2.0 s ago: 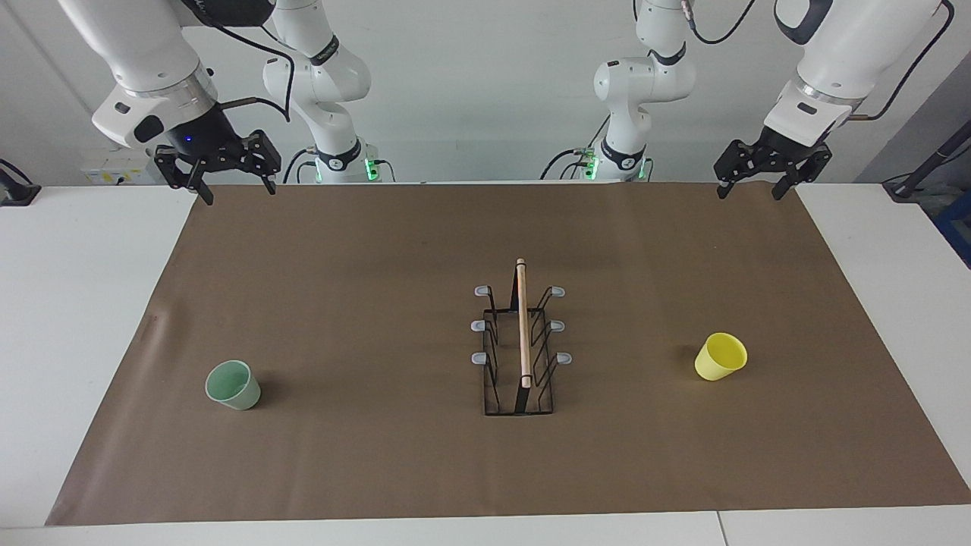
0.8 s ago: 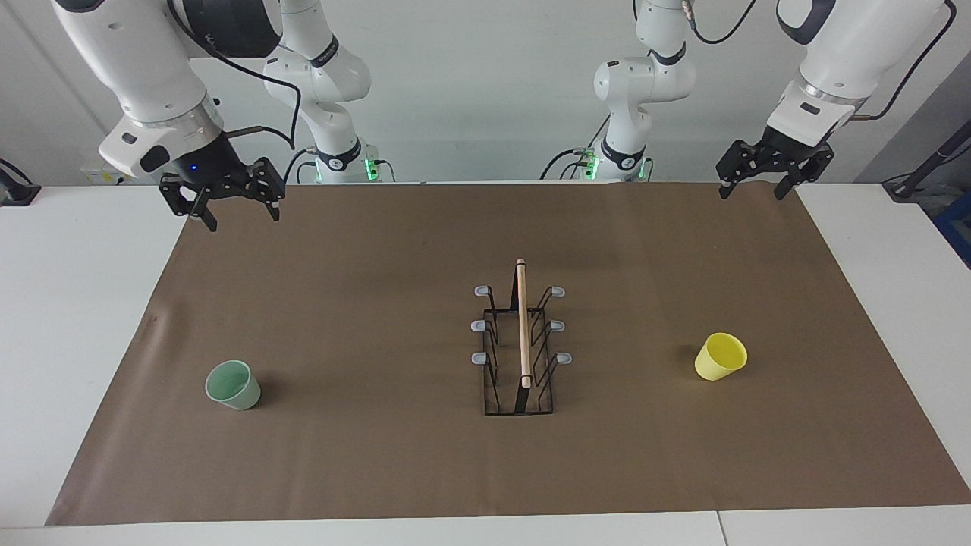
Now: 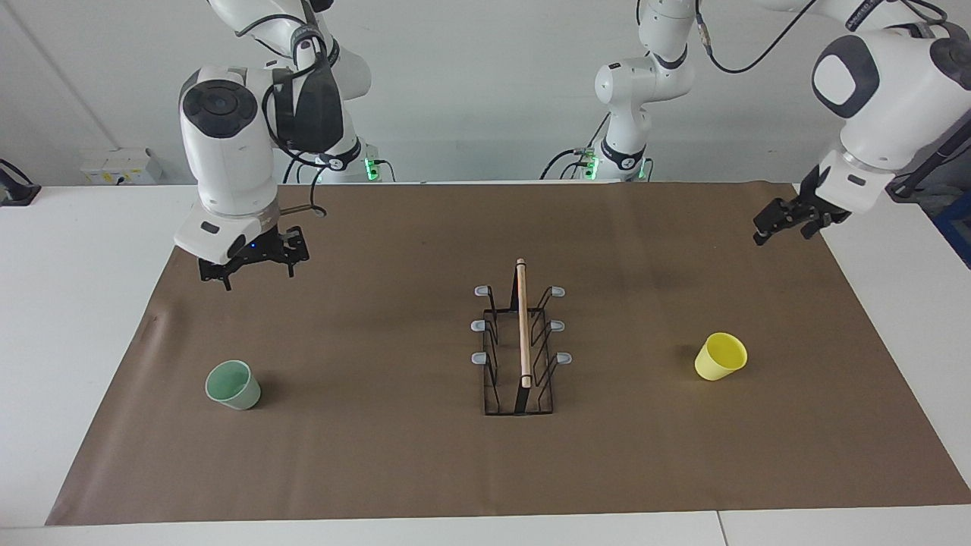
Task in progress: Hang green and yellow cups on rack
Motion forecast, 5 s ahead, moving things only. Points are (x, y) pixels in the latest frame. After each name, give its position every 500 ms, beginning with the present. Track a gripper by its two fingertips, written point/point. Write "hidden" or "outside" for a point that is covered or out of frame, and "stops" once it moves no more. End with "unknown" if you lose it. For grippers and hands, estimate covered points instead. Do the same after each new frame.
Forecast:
robot's left gripper: (762, 243)/(805, 236) (801, 314)/(820, 294) (802, 330)/(777, 301) (797, 322)/(759, 293) (796, 322)/(757, 293) (773, 330)/(737, 300) (798, 327)/(757, 301) (773, 344)/(734, 317) (764, 350)/(726, 324) (755, 356)/(716, 329) (756, 369)/(714, 343)
robot's right gripper: (230, 286)/(287, 274) (204, 295)/(248, 263) (237, 323)/(252, 283) (271, 365)/(273, 324) (289, 385)/(290, 346) (283, 390)/(282, 353) (264, 399)/(259, 362) (261, 405)/(251, 369) (257, 406)/(246, 371) (237, 409)/(227, 375) (230, 410)/(222, 376)

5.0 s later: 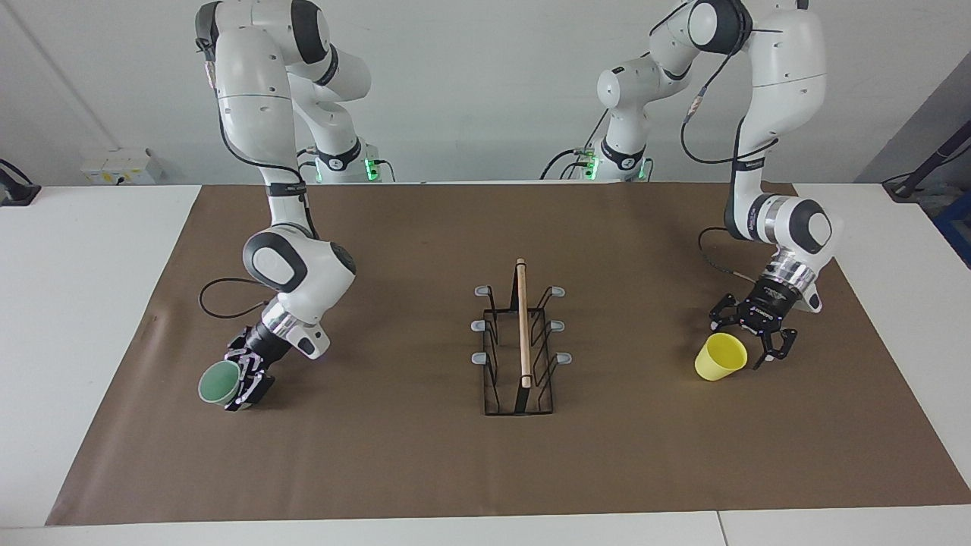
green cup: (226, 385) (221, 385) (220, 385) (229, 374) (276, 347) (339, 311) (396, 280) (415, 277) (443, 267) (470, 258) (480, 265)
yellow cup: (721, 356) (722, 359) (722, 359) (720, 359) (721, 358) (731, 355) (738, 353) (736, 346) (753, 332) (738, 316) (714, 304)
robot's left gripper: (756, 368)/(714, 343) (754, 374)/(711, 349) (747, 376)/(705, 352) (738, 379)/(696, 355) (728, 380)/(697, 363) (738, 383)/(708, 365) (756, 377)/(735, 359) (753, 368)/(747, 352) (762, 353)/(770, 338) (741, 339)/(755, 319) (722, 325)/(737, 300)
robot's right gripper: (230, 409)/(221, 376) (223, 410)/(216, 386) (222, 409)/(215, 387) (224, 400)/(224, 377) (283, 360)/(296, 338) (341, 313)/(362, 292) (393, 302)/(416, 276) (409, 306)/(429, 276) (437, 294)/(457, 266) (479, 277)/(500, 252) (480, 289)/(500, 265)

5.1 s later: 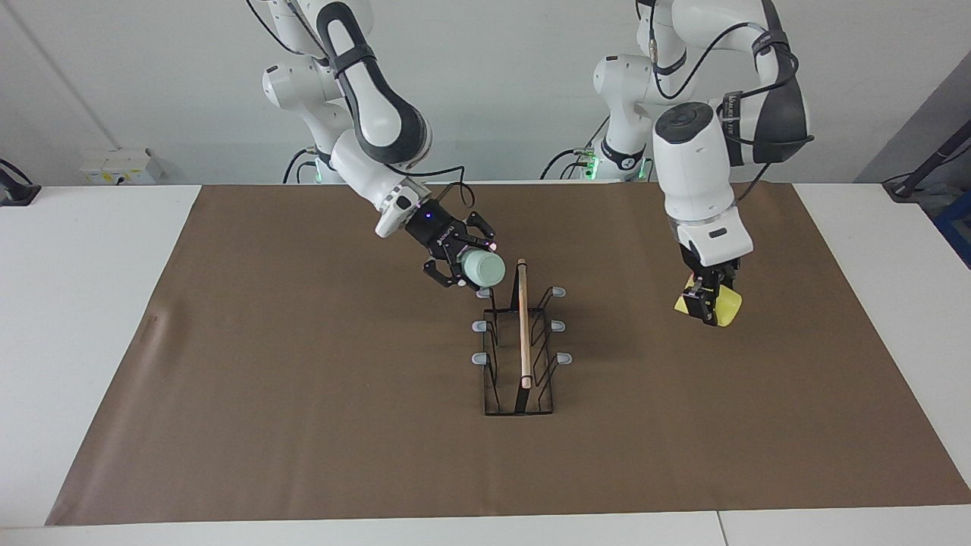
green cup: (481, 267) (482, 268) (482, 275) (486, 284) (488, 293) (484, 304) stops
yellow cup: (709, 302) (693, 299) (690, 297) (686, 297) (668, 295) (641, 292) (608, 291) (604, 288) (590, 286) (577, 282) (571, 282)
robot's left gripper: (715, 323)/(730, 297) (693, 318)/(708, 292) (697, 318)/(712, 291) (697, 317)/(712, 291) (674, 315)/(690, 289) (640, 310)/(658, 286) (609, 311)/(629, 288) (606, 307)/(625, 284) (595, 312)/(614, 289) (576, 300)/(595, 278) (574, 301)/(593, 279)
robot's right gripper: (481, 290)/(501, 266) (486, 290)/(507, 265) (481, 302)/(502, 277) (485, 307)/(506, 284) (490, 320)/(509, 297) (474, 330)/(501, 299) (462, 332)/(491, 302) (446, 332)/(476, 305) (424, 334)/(454, 307) (361, 359)/(385, 332) (279, 359)/(291, 331)

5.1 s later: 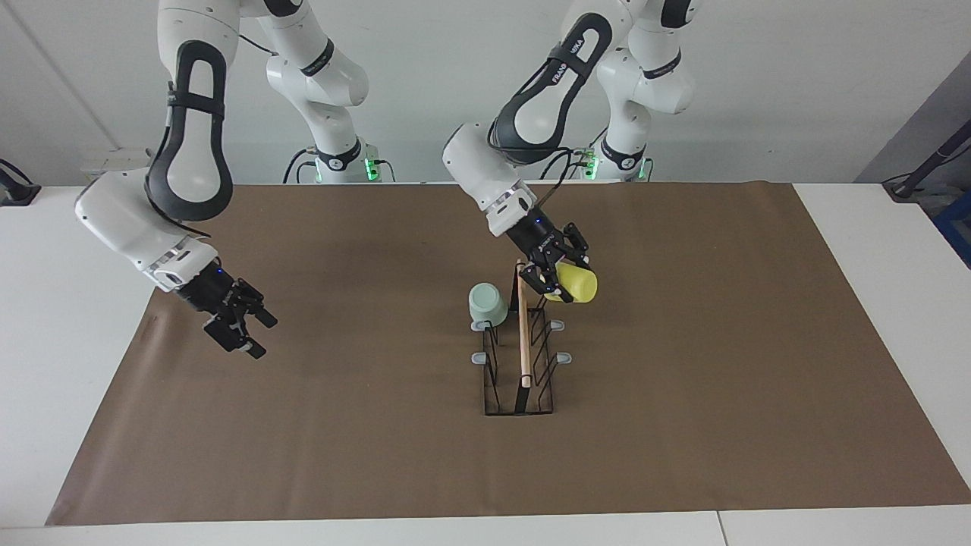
yellow cup: (570, 282) (564, 283) (548, 305) stops
robot's left gripper: (573, 302)/(591, 280) (564, 302)/(583, 280) (556, 301)/(581, 272) (563, 299)/(588, 268) (625, 306)/(644, 271) (682, 333)/(695, 298) (727, 334)/(743, 302) (759, 308)/(782, 286) (745, 232)/(791, 226) (736, 183)/(788, 181) (729, 187)/(780, 185)
robot's right gripper: (263, 354)/(273, 326) (228, 315)/(233, 280) (236, 244)/(250, 202) (256, 216)/(288, 177) (269, 165)/(316, 140) (246, 163)/(297, 145) (243, 190)/(296, 172) (234, 215)/(288, 202) (220, 212)/(275, 200) (213, 209)/(268, 198) (205, 218)/(263, 207)

